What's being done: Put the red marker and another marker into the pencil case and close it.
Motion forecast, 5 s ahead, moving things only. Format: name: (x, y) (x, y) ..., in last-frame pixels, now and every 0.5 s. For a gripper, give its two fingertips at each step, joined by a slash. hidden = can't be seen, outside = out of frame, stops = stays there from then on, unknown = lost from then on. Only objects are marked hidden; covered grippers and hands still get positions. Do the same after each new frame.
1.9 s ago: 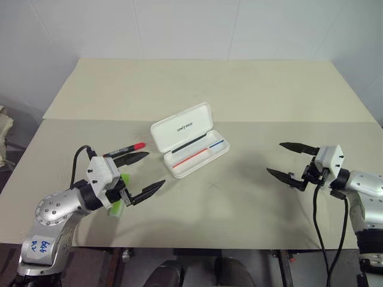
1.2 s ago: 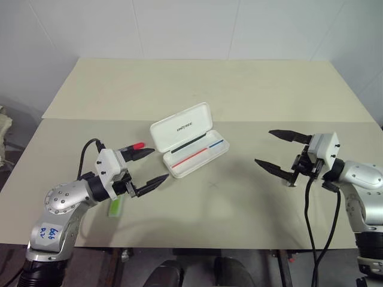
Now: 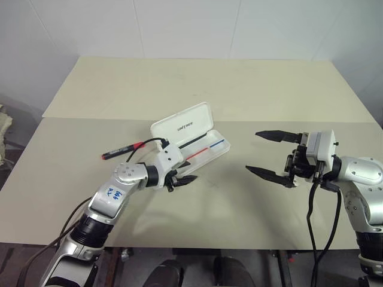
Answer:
white pencil case: (190, 141) (193, 141) (210, 151) (222, 160) (226, 165) (225, 163) (224, 163) (218, 161) (216, 162) stops
black marker with red cap: (123, 151) (124, 151) (127, 150) (127, 149) (127, 150) (125, 150) (124, 151) (117, 153) (114, 154) (111, 155) (124, 155)
green highlighter: hidden hidden hidden hidden (121, 194) (120, 194) hidden (113, 198) (111, 200) stops
small grey and white eraser: (290, 180) (291, 181) (295, 183) (296, 183) (295, 182) (293, 181) (291, 180) (286, 176) (284, 175) stops
left gripper: (191, 164)/(197, 176) (190, 168)/(193, 173) (197, 179)/(200, 184) (205, 187)/(206, 193) (209, 188)/(210, 203) (206, 178)/(210, 204) (188, 161)/(197, 187) (145, 146)/(159, 171) (127, 147)/(140, 169) (109, 148)/(121, 166) (119, 149)/(128, 165)
right gripper: (255, 133)/(245, 166) (255, 126)/(244, 160) (260, 127)/(249, 160) (266, 134)/(255, 166) (267, 139)/(256, 169) (257, 137)/(248, 168) (247, 136)/(240, 167) (239, 136)/(233, 166) (239, 136)/(233, 166) (239, 136)/(232, 167) (245, 137)/(238, 166)

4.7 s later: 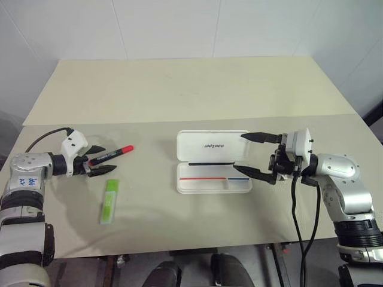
white pencil case: (214, 162) (216, 162) (217, 162) (218, 162) (219, 161) (221, 161) stops
black marker with red cap: (111, 155) (132, 154) (154, 153) (180, 155) (212, 162) (219, 161) (218, 167) stops
green highlighter: (109, 202) (110, 202) (111, 202) (113, 202) hidden (116, 197) (115, 197) (114, 198) hidden (117, 196) (120, 191)
small grey and white eraser: (281, 174) (283, 174) (284, 175) (285, 175) (286, 174) (288, 175) (288, 175) (286, 175) (288, 176) stops
left gripper: (106, 149)/(117, 166) (128, 149)/(136, 163) (150, 149)/(155, 161) (176, 153)/(179, 162) (207, 160)/(209, 169) (215, 157)/(217, 172) (215, 158)/(220, 185) (200, 153)/(210, 180) (132, 156)/(158, 168) (108, 185)/(138, 186) (111, 190)/(134, 189)
right gripper: (241, 136)/(233, 166) (248, 137)/(240, 167) (255, 139)/(247, 168) (264, 140)/(256, 169) (275, 141)/(263, 170) (277, 141)/(263, 170) (276, 140)/(262, 168) (269, 138)/(257, 166) (254, 137)/(245, 164) (247, 136)/(241, 164) (247, 135)/(241, 164)

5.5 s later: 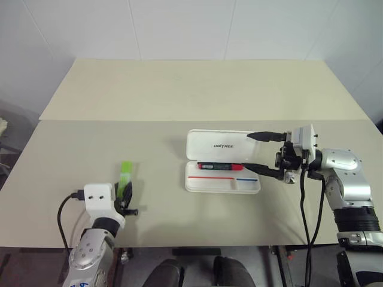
green highlighter: (123, 182) (139, 158) (181, 172) (208, 180) (211, 183) (210, 184) stops
small grey and white eraser: (290, 177) (290, 177) (287, 175) (287, 175) (286, 174) (286, 174) (286, 174) (284, 173) (281, 164) (271, 156) (243, 171)
left gripper: (117, 183)/(130, 181) (136, 154)/(147, 162) (183, 166)/(184, 179) (208, 175)/(209, 187) (210, 171)/(214, 192) (208, 165)/(214, 195) (210, 157)/(212, 189) (195, 145)/(197, 178) (190, 147)/(194, 180) (187, 151)/(192, 183) (187, 153)/(193, 185)
right gripper: (247, 135)/(242, 164) (248, 136)/(242, 164) (262, 141)/(253, 168) (275, 147)/(264, 175) (278, 147)/(265, 176) (281, 148)/(265, 173) (298, 155)/(273, 167) (297, 175)/(272, 177) (287, 164)/(275, 167) (276, 156)/(270, 160) (247, 167)/(245, 175)

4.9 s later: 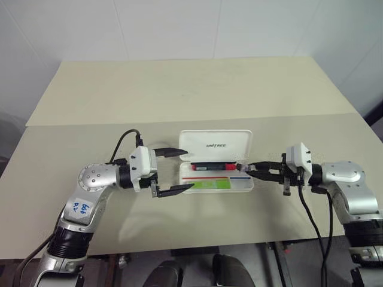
white pencil case: (215, 161) (215, 161) (215, 161) (215, 161) (215, 161) (215, 161) (215, 161) (217, 166) (218, 175) (221, 179) (223, 179)
small grey and white eraser: (244, 167) (240, 184) (241, 182) (241, 182) (241, 182) (241, 182) (241, 182) (242, 182) (242, 182) hidden hidden
left gripper: (188, 152)/(194, 184) (181, 154)/(188, 187) (181, 154)/(187, 187) (177, 151)/(183, 182) (157, 151)/(161, 165) (160, 141)/(161, 142) (178, 142)/(178, 145) (189, 137)/(189, 139) (210, 155)/(210, 157) (217, 179)/(217, 181) (220, 177)/(220, 179)
right gripper: (248, 164)/(246, 172) (244, 179)/(242, 188) (240, 172)/(242, 196) (244, 154)/(244, 183) (262, 145)/(257, 172) (263, 143)/(257, 170) (262, 143)/(256, 172) (267, 143)/(259, 170) (289, 150)/(282, 175) (291, 153)/(284, 180) (276, 148)/(269, 175)

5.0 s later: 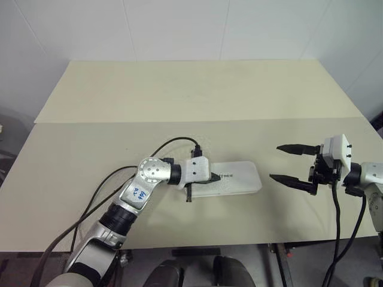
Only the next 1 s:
left gripper: (220, 177)/(220, 179) (183, 143)/(187, 154) (153, 145)/(166, 170)
right gripper: (276, 148)/(269, 175) (263, 143)/(256, 169) (264, 139)/(257, 164)

